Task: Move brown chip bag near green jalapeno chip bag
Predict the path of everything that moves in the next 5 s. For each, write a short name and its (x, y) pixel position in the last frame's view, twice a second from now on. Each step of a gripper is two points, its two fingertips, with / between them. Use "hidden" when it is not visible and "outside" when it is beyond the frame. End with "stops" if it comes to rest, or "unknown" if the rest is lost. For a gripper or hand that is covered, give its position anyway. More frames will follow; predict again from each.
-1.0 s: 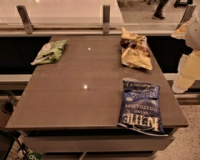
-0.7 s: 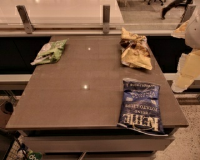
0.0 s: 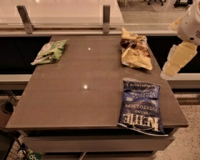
brown chip bag: (135, 50) (135, 50) (135, 50) (135, 50) (135, 50) (135, 50) (135, 50) (135, 49) (134, 49) (134, 48) (134, 46)
robot gripper: (164, 77)/(169, 28) (157, 67)/(167, 24) (149, 60)/(163, 22) (143, 56)/(158, 26) (137, 56)/(152, 31) (134, 62)/(146, 37) (132, 64)/(142, 42) (131, 64)/(138, 47) (130, 63)/(134, 51) (130, 62)/(133, 52) (131, 57)/(132, 52)

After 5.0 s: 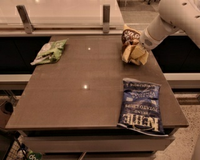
brown chip bag: (134, 46) (133, 45) (128, 43) (120, 41) (109, 41) (100, 43) (91, 42) (83, 39) (77, 38) (77, 39) (76, 40)
robot gripper: (131, 57)/(132, 52) (131, 56)/(132, 51) (127, 55)/(127, 50) (119, 55)/(120, 50) (109, 56)/(110, 50) (99, 57)/(100, 51) (88, 54)/(89, 49) (81, 51)/(82, 46) (75, 49)/(76, 45) (75, 50)/(76, 45) (74, 51)/(75, 46)

